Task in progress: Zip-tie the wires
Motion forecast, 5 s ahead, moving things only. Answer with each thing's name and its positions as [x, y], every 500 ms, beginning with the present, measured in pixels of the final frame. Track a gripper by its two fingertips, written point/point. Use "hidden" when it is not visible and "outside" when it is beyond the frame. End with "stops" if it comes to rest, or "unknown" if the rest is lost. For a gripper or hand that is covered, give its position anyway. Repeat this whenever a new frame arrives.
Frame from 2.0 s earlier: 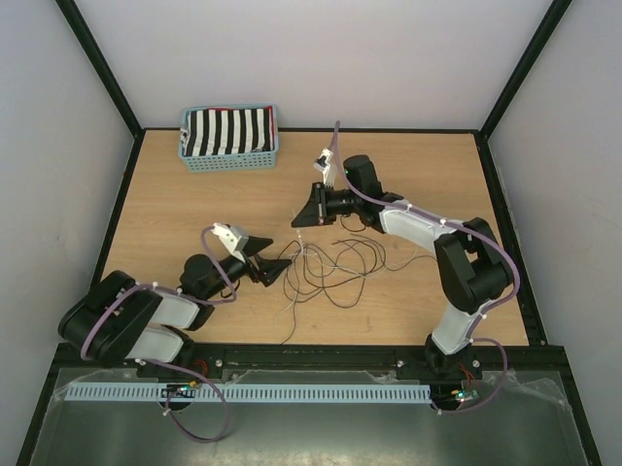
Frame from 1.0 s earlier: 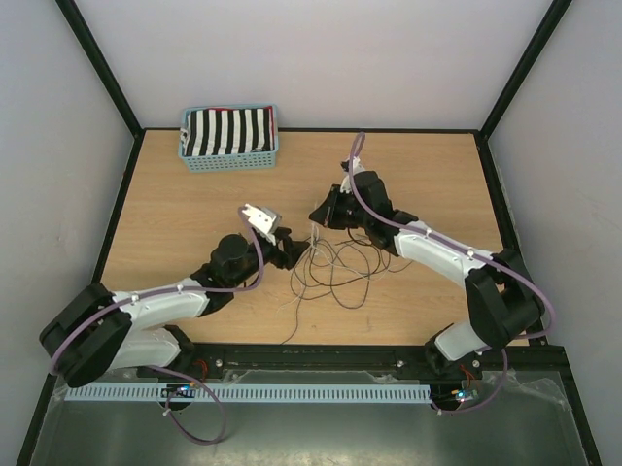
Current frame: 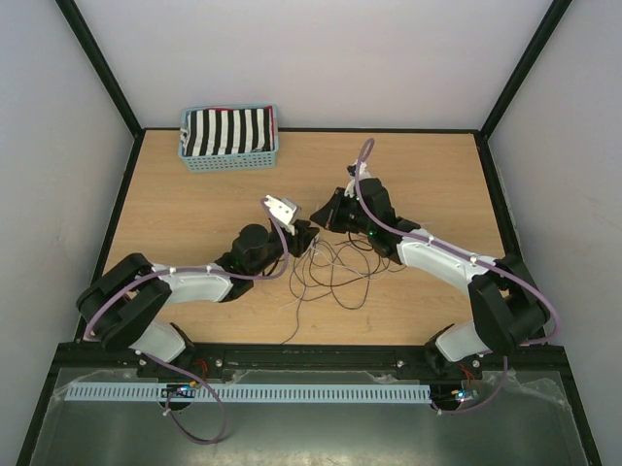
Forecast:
bundle of thin wires: [335, 270] [334, 269] [332, 268] [330, 269] [326, 269] [323, 268] [319, 264] [289, 258] stops
white zip tie: [315, 231] [315, 230] [314, 226] [308, 219] [304, 217] [302, 213] [290, 208] [261, 196] [276, 202] stops
robot's left gripper: [311, 222]/[318, 227] [312, 221]/[315, 223] [313, 220]/[313, 220] [306, 228]/[307, 228] [299, 233]/[300, 233] [295, 233]/[296, 233] [284, 230]/[284, 230] [256, 219]/[257, 220] [265, 227]/[266, 227] stops
robot's right gripper: [312, 218]/[312, 218] [311, 218]/[311, 218] [311, 211]/[311, 211] [314, 199]/[314, 199] [313, 192]/[313, 192] [313, 185]/[313, 185] [311, 176]/[318, 176] [340, 191]/[361, 181] [324, 238]/[330, 225] [302, 274]/[306, 256] [278, 282]/[283, 262]

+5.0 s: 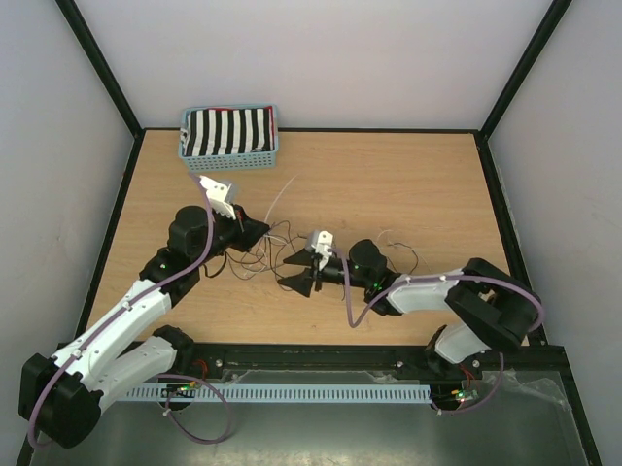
white zip tie: [276, 198] [275, 197] [268, 196] [261, 196] [257, 196] [261, 196] [265, 200] [267, 200] [269, 198] stops
robot's left gripper: [267, 225]/[268, 225] [266, 224]/[267, 224] [260, 223]/[261, 223] [252, 223]/[253, 223] [249, 223]/[250, 223] [250, 221]/[251, 221] [253, 226]/[254, 226] [255, 227]/[256, 227] [256, 224]/[257, 225] stops
robot's right gripper: [277, 281]/[282, 261] [266, 264]/[266, 264] [292, 261]/[292, 261] [320, 259]/[320, 259] [336, 254]/[337, 253] [332, 250]/[347, 234] [320, 245]/[329, 235] [285, 245]/[286, 241] [278, 254]/[281, 244] stops

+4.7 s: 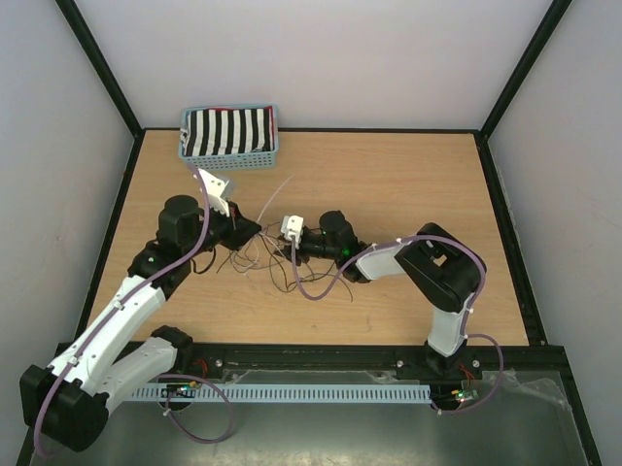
bundle of thin wires: [290, 257] [290, 257] [289, 256] [288, 254] [288, 254] [289, 254] [290, 254] [296, 254] [302, 254] [304, 254] [307, 252]
white zip tie: [271, 198] [273, 196] [262, 197] [251, 198] [245, 199] [248, 197] [251, 196] [265, 197] [277, 197] [279, 192] [280, 183]
robot's left gripper: [259, 225]/[260, 225] [260, 223]/[261, 223] [247, 220]/[248, 220] [240, 222]/[241, 222] [238, 223]/[239, 223] [238, 223]/[239, 223] [242, 221]/[243, 221] [256, 223]/[257, 223] [265, 226]/[266, 226] [269, 227]/[269, 227] [269, 223]/[270, 223]
robot's right gripper: [274, 252]/[277, 238] [276, 247]/[276, 247] [303, 246]/[303, 246] [329, 241]/[329, 241] [351, 231]/[351, 231] [343, 240]/[352, 231] [314, 214]/[333, 198] [286, 212]/[301, 212] [266, 207]/[276, 208] [267, 209]/[267, 209] [274, 193]/[274, 193]

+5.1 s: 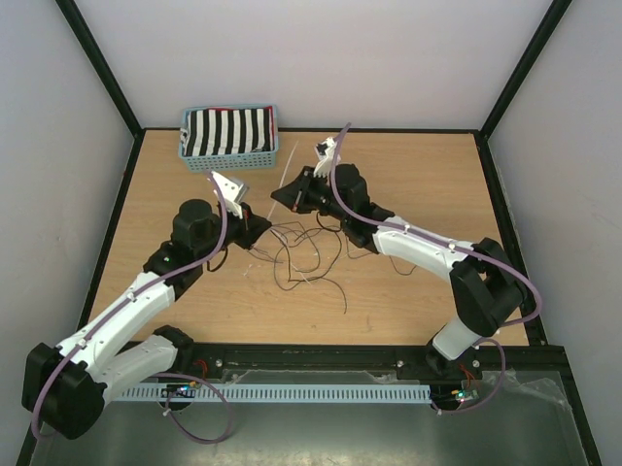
bundle of thin wires: [307, 252] [308, 252] [310, 250] [310, 249] [309, 249] [310, 248] [310, 248] [311, 248] [307, 249] [293, 251] [282, 257]
white zip tie: [281, 182] [281, 182] [282, 179] [282, 177] [282, 175] [284, 173] [285, 172] [285, 171] [271, 178] [226, 184] [206, 215]
robot's left gripper: [270, 222]/[271, 223] [269, 224]/[271, 225] [265, 218]/[278, 225] [271, 213]/[279, 217] [276, 208]/[280, 210] [281, 208]/[282, 209] [283, 211]/[284, 212] [285, 211]/[286, 212] [275, 216]/[275, 216] [239, 218]/[239, 218] [226, 238]/[226, 238]
robot's right gripper: [275, 192]/[275, 192] [274, 196]/[274, 196] [274, 192]/[274, 192] [273, 192]/[273, 192] [272, 193]/[272, 193] [275, 186]/[275, 186] [278, 186]/[278, 186] [279, 185]/[279, 185] [289, 171]/[298, 169] [325, 197]/[342, 183] [335, 219]/[356, 208]

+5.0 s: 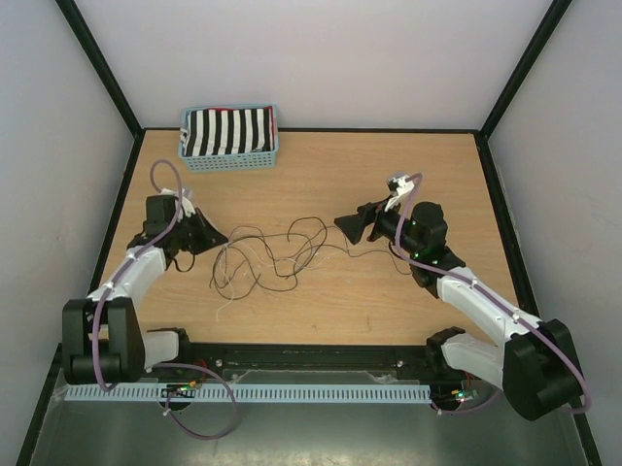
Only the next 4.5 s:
white zip tie: [205, 217] [209, 230] [212, 224] [215, 221] stops
robot's left gripper: [226, 239]/[226, 239] [228, 243]/[229, 242] [222, 235]/[234, 229] [193, 237]/[218, 224] [164, 217]/[194, 208] [167, 224]/[197, 214] [181, 230]/[213, 226] [181, 227]/[213, 227] [180, 217]/[212, 217] [181, 218]/[213, 218]
robot's right gripper: [336, 219]/[357, 208] [342, 218]/[366, 207] [346, 215]/[372, 206] [369, 206]/[398, 202] [400, 224]/[431, 226] [401, 232]/[432, 233] [399, 222]/[430, 221] stops

